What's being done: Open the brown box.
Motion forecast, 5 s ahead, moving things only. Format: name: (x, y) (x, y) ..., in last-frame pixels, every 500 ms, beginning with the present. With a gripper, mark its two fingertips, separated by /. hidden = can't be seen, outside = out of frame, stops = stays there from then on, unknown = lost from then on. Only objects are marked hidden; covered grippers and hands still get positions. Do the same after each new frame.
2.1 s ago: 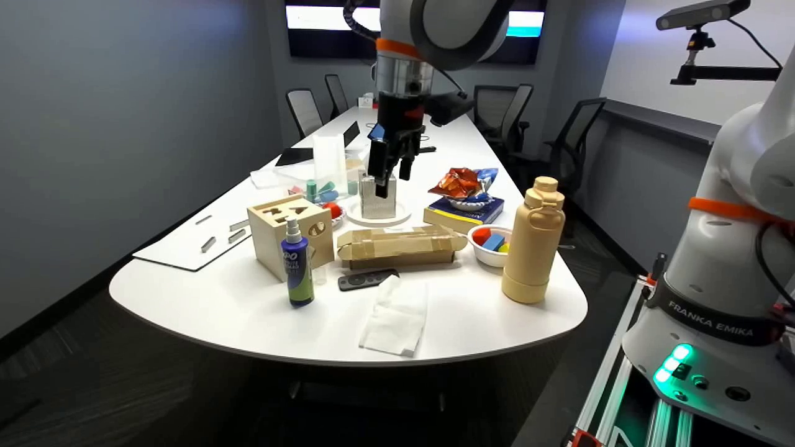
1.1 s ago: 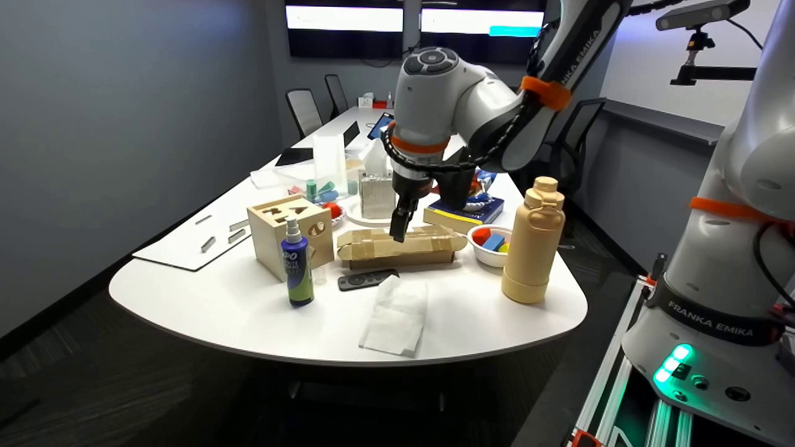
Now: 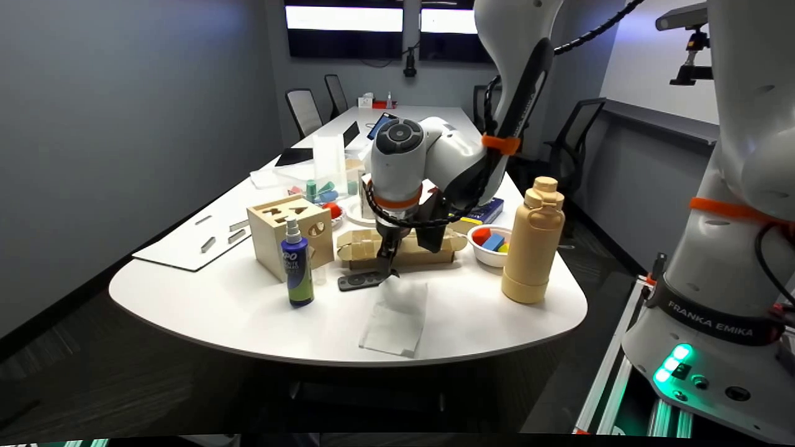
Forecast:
brown cardboard box: (400, 247) (400, 247) (400, 247) (398, 245) (396, 243) (395, 239) (397, 233) (397, 228) (398, 226) stops
gripper: (396, 239)/(385, 269) (396, 237)/(386, 267) (392, 239)/(385, 259) (390, 238)/(384, 255) (384, 224)/(377, 241) (379, 207)/(371, 225) (375, 196)/(371, 204) (388, 185)/(382, 197) (401, 179)/(387, 204) (408, 168)/(393, 193) (417, 172)/(404, 198)

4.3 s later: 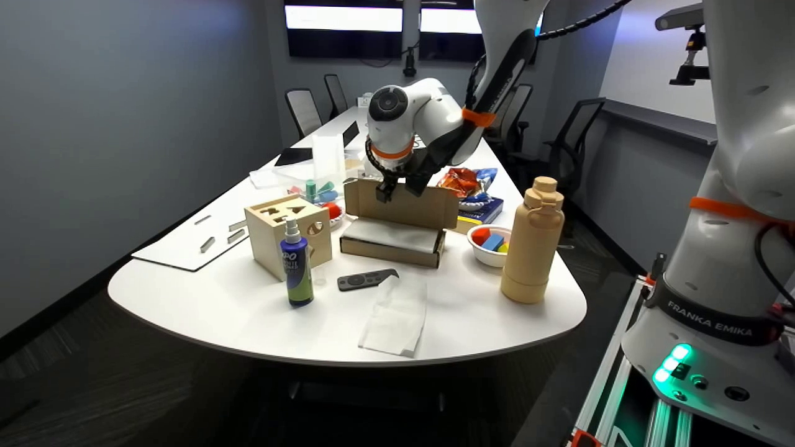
brown cardboard box: (399, 225) (400, 221) (400, 223) (399, 227) (396, 235) (394, 243) (394, 246) (394, 247) (394, 246) (393, 241) (391, 236)
gripper: (403, 172)/(388, 198) (413, 167)/(399, 193) (420, 180)/(407, 205) (420, 188)/(408, 214) (423, 202)/(410, 226) (423, 212)/(409, 236) (426, 222)/(410, 242) (428, 225)/(411, 243) (428, 223)/(409, 241) (419, 204)/(399, 222) (413, 181)/(392, 198)

